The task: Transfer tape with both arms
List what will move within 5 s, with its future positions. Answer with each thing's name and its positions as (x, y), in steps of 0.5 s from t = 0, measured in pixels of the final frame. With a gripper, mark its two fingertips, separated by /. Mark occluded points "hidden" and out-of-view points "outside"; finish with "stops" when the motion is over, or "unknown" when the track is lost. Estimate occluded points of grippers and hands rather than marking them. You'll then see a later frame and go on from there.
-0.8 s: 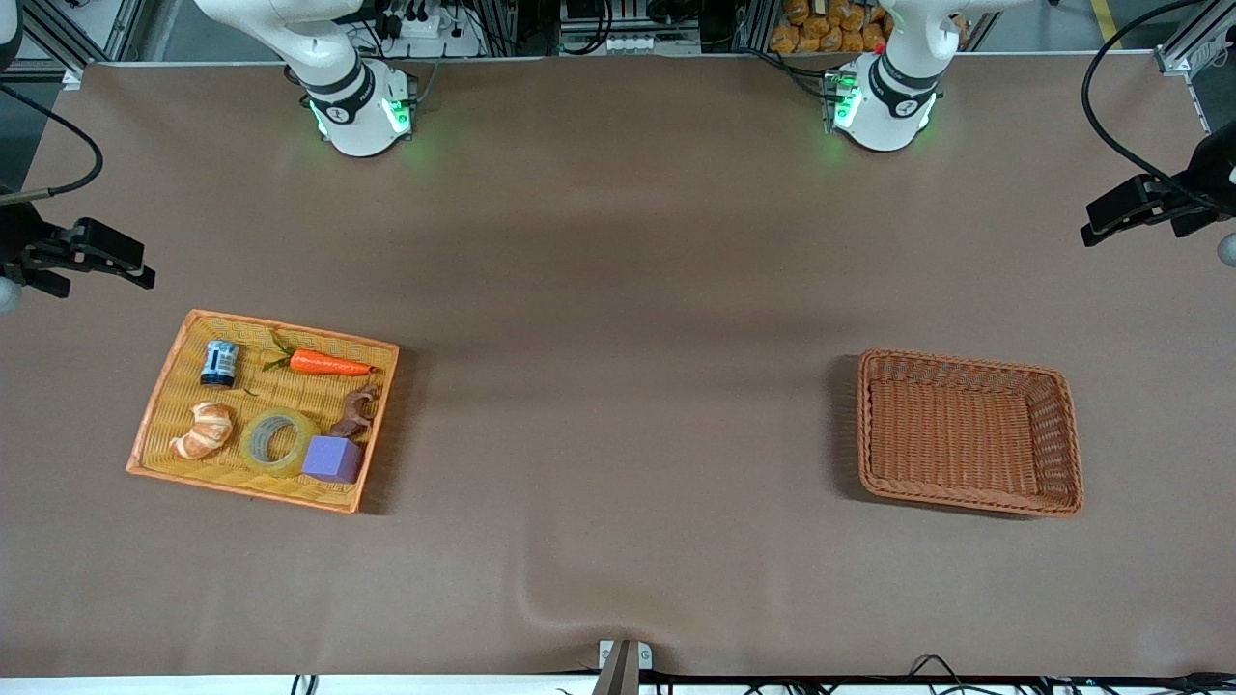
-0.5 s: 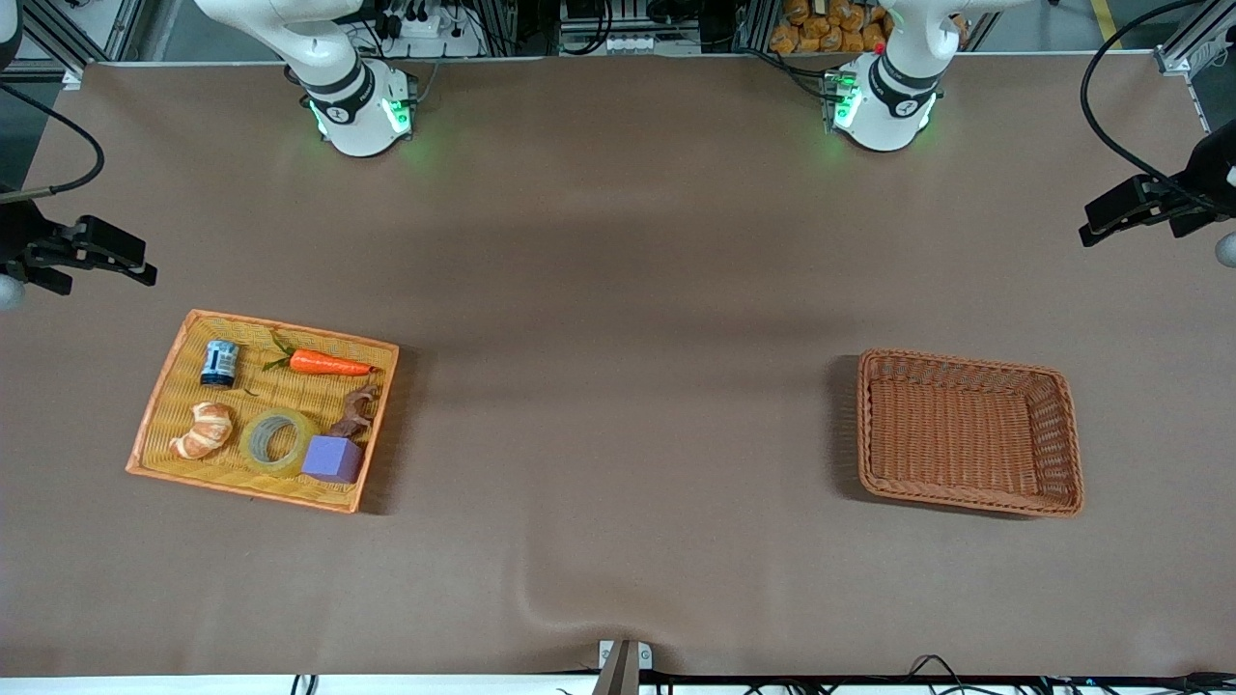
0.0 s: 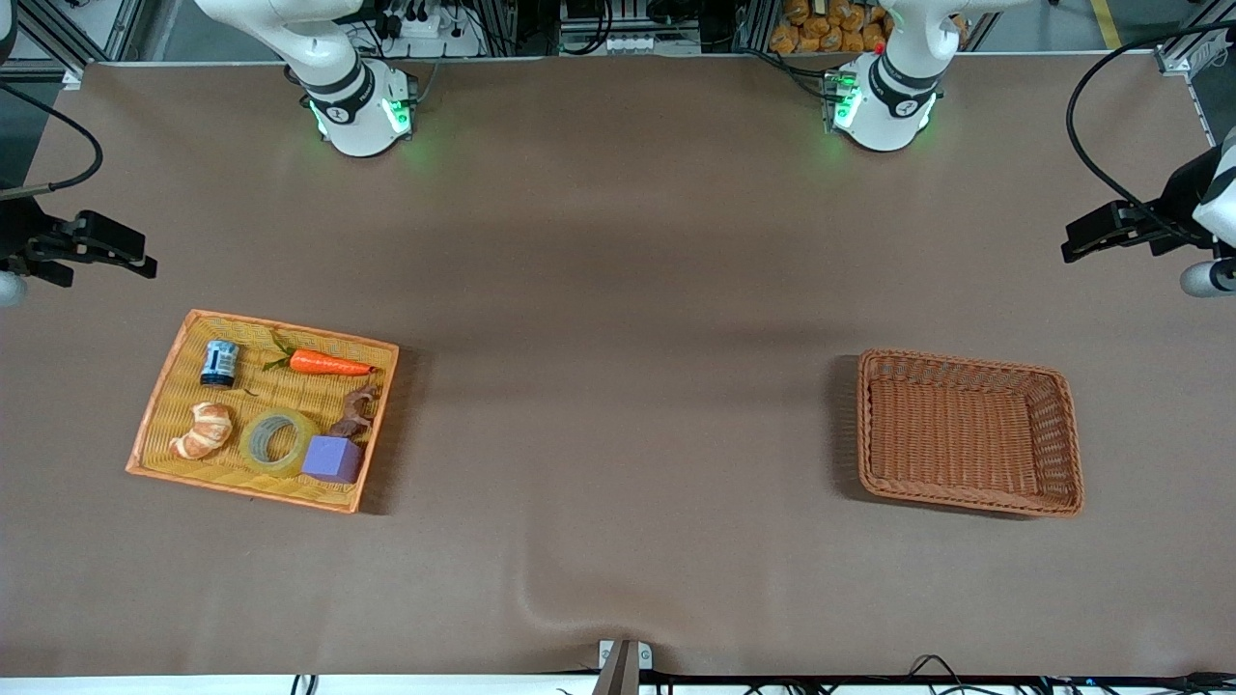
yellow tape roll: (278, 440) (278, 440) (278, 440) (278, 440) (280, 436) (281, 436) (269, 440) (317, 431) (443, 410) (570, 390) (599, 392)
robot's left gripper: (1068, 256)/(1149, 248) (1067, 269)/(1147, 261) (1066, 281)/(1146, 275) (1024, 332)/(1100, 329) (973, 336)/(1048, 338) (946, 336)/(1021, 339) (948, 337)/(1023, 340) (951, 338)/(1026, 340) (887, 367)/(956, 373) (789, 383)/(853, 387) (820, 375)/(887, 377)
robot's right gripper: (74, 279)/(152, 270) (92, 318)/(166, 309) (162, 421)/(222, 411) (207, 441)/(260, 429) (246, 432)/(276, 424) (256, 446)/(268, 441) (231, 466)/(243, 458) (249, 461)/(261, 452) (412, 432)/(425, 424) (548, 383)/(562, 380) (529, 402)/(574, 397)

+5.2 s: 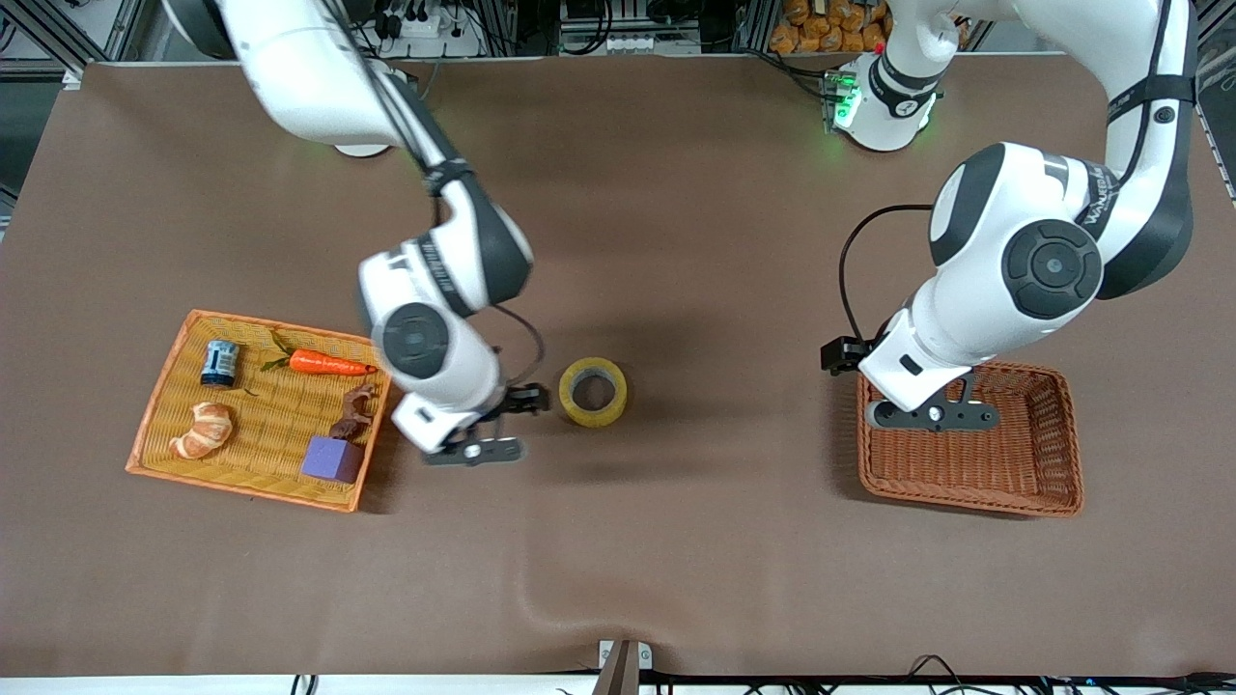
yellow tape roll: (593, 392) (593, 392) (593, 392) (593, 392) (593, 392) (601, 396) (699, 411) (883, 418) (955, 415) stops
robot's left gripper: (834, 370)/(901, 371) (731, 373)/(794, 368) (661, 363)/(717, 356) (615, 381)/(666, 368) (600, 384)/(649, 370) (608, 385)/(630, 379) (703, 416)/(716, 412) (915, 416)/(930, 414) (981, 416)/(994, 415) (994, 439)/(1046, 437) (1085, 340)/(1169, 337)
robot's right gripper: (472, 414)/(531, 409) (281, 420)/(346, 408) (106, 336)/(187, 329) (71, 273)/(151, 273) (81, 265)/(159, 265) (84, 265)/(163, 265) (75, 264)/(154, 263) stops

